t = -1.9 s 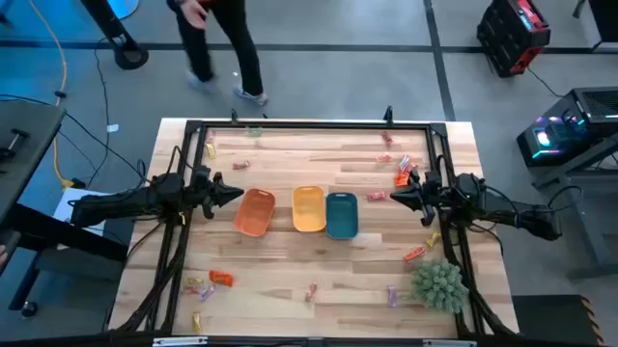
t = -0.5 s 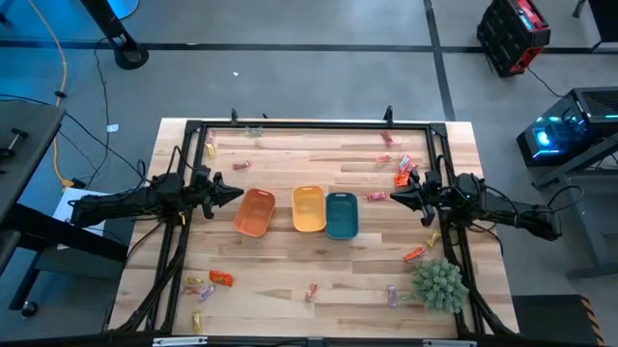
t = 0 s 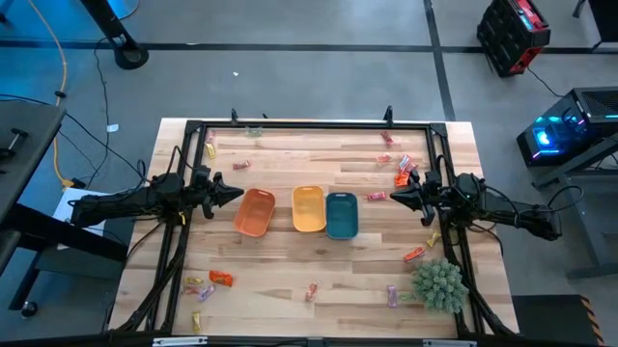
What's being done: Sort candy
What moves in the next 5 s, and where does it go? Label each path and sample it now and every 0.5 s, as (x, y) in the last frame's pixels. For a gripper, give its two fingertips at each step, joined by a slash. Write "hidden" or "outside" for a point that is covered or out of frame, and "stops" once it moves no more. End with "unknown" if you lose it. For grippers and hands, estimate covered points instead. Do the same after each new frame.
robot's left gripper: (243, 192)/(243, 192) (243, 192)/(243, 192) (243, 192)/(243, 192) (243, 192)/(243, 192) (243, 192)/(243, 192) (242, 184)/(242, 184) (230, 166)/(230, 166) (235, 161)/(235, 162) (242, 165)/(242, 165) (242, 160)/(242, 160) (261, 162)/(261, 163)
robot's right gripper: (390, 196)/(390, 196) (390, 195)/(390, 195) (390, 195)/(390, 195) (435, 133)/(435, 133) (390, 167)/(390, 167) (360, 212)/(360, 212) (371, 166)/(379, 159) (376, 156)/(386, 153) (380, 170)/(389, 168) (362, 163)/(363, 163) (340, 204)/(341, 204)

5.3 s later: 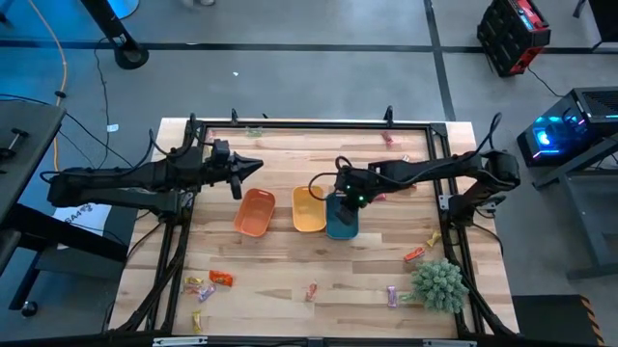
pink wrapped candy: (377, 196) (377, 196) (377, 196) (360, 182) hidden hidden hidden (321, 177) (314, 194) (309, 209) (308, 216)
robot's left gripper: (263, 162)/(263, 163) (263, 160)/(263, 161) (263, 162)/(263, 162) (263, 161)/(263, 161) (263, 161)/(263, 162) (263, 163)/(263, 163) (263, 161)/(263, 162) (257, 142)/(257, 142) (258, 143)/(259, 144) (264, 134)/(266, 142) (267, 145)/(269, 152)
robot's right gripper: (341, 211)/(344, 206) (373, 147)/(383, 141) (383, 198)/(388, 191) (376, 197)/(378, 187) (360, 181)/(359, 170) (354, 178)/(351, 169) (357, 181)/(357, 180) (338, 169)/(338, 168) (308, 202)/(308, 201) (317, 201)/(318, 190) (388, 167)/(398, 161)

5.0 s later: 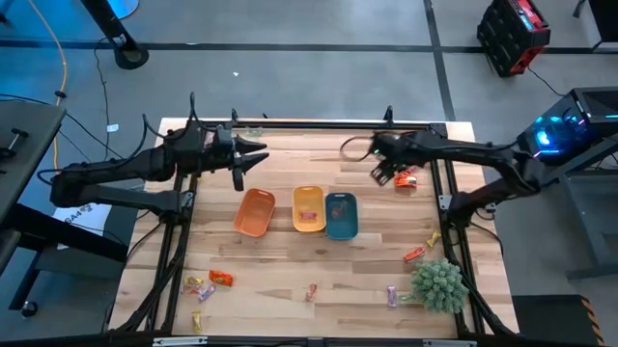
pink wrapped candy: (411, 169) (411, 169) hidden hidden hidden (306, 208) (304, 207) stops
pink wrapped candy: hidden (387, 139) (387, 139) (387, 139) (387, 139) (387, 139) (387, 139) (387, 139) (380, 141) (339, 162) (308, 202)
robot's left gripper: (267, 145)/(269, 152) (273, 142)/(275, 147) (275, 143)/(277, 149) (256, 118)/(259, 125) (262, 124)/(265, 131) (264, 126)/(267, 132) (264, 127)/(267, 133) (264, 127)/(267, 133) (263, 126)/(267, 132) (260, 124)/(264, 130) (257, 136)/(261, 141)
robot's right gripper: (388, 167)/(398, 161) (410, 167)/(421, 167) (412, 173)/(418, 174) (395, 150)/(395, 150) (326, 188)/(327, 188) (312, 202)/(315, 195) (367, 145)/(376, 140) (383, 137)/(393, 135) (380, 145)/(382, 144) (334, 170)/(334, 169) (311, 204)/(313, 201)

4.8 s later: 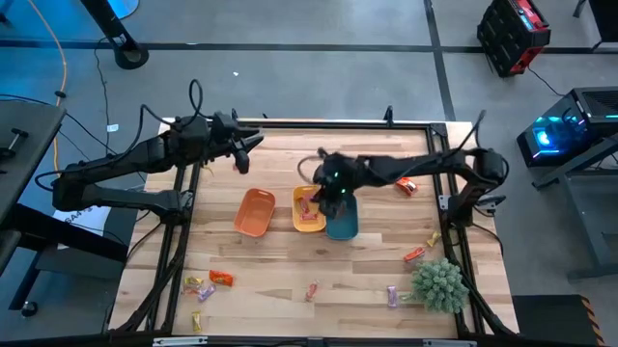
pink wrapped candy: (308, 197) (307, 209) stops
pink wrapped candy: (241, 165) hidden hidden (241, 165) (241, 167) hidden (288, 185) (297, 203) (305, 221) stops
robot's left gripper: (259, 131)/(263, 137) (251, 138)/(255, 143) (241, 160)/(247, 164) (239, 162)/(245, 168) (241, 169)/(244, 172) (250, 156)/(251, 157) (298, 199)/(298, 200) (306, 187)/(308, 196) (230, 134)/(241, 136) (208, 142)/(218, 139) (207, 152)/(216, 148)
robot's right gripper: (312, 200)/(312, 199) (306, 203)/(310, 194) (314, 169)/(319, 160) (318, 174)/(323, 165) (318, 176)/(324, 167) (331, 161)/(338, 151) (344, 144)/(352, 134) (347, 148)/(355, 138) stops

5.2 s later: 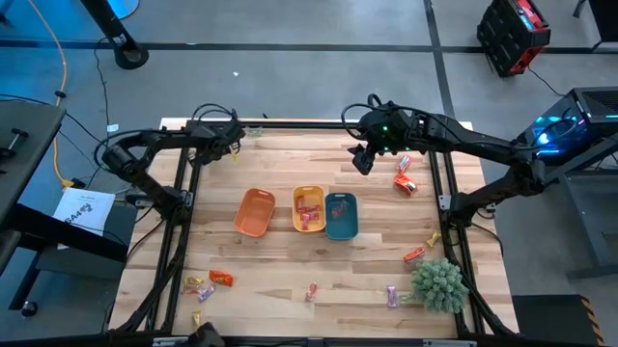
yellow wrapped candy: hidden hidden (290, 175) (305, 203) (312, 222) stops
purple wrapped candy: (207, 293) (207, 293) (207, 293) (207, 293) (207, 293) (207, 293) hidden hidden hidden hidden (310, 211)
robot's left gripper: (209, 155)/(217, 151) (216, 155)/(220, 154) (261, 155)/(261, 155) (298, 213)/(298, 213) (298, 208)/(302, 216) (239, 269)/(241, 281) (205, 282)/(210, 292) (208, 287)/(214, 296) (218, 287)/(218, 287) (304, 207)/(304, 208) (308, 203)/(311, 209)
robot's right gripper: (349, 150)/(356, 139) (351, 153)/(359, 142) (357, 140)/(365, 129) (355, 136)/(364, 125) (354, 144)/(360, 132) (347, 167)/(352, 155) (330, 189)/(337, 179) (329, 193)/(335, 182) (336, 195)/(341, 183) (348, 172)/(355, 160) (349, 170)/(357, 159)

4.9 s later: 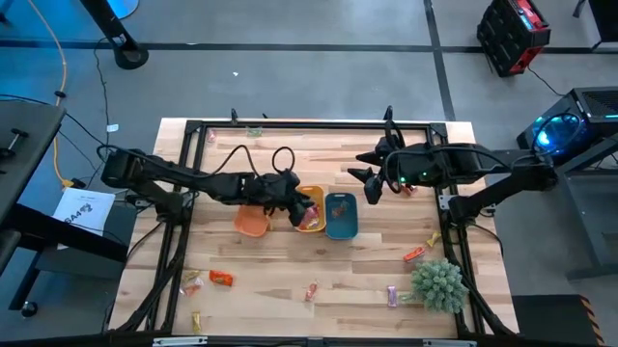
yellow wrapped candy: (192, 278) hidden hidden hidden (190, 284) hidden hidden hidden hidden hidden (314, 203)
light pink wrapped candy: (192, 289) (192, 289) (192, 289) (192, 290) (192, 293) hidden hidden hidden (211, 302) stops
robot's left gripper: (310, 199)/(314, 204) (253, 248)/(257, 255) (193, 264)/(199, 272) (187, 267)/(191, 276) (203, 279)/(203, 279) (191, 281)/(193, 286) (180, 279)/(186, 290) (188, 288)/(188, 288) (213, 281)/(213, 281) (285, 238)/(285, 238) (313, 202)/(315, 205)

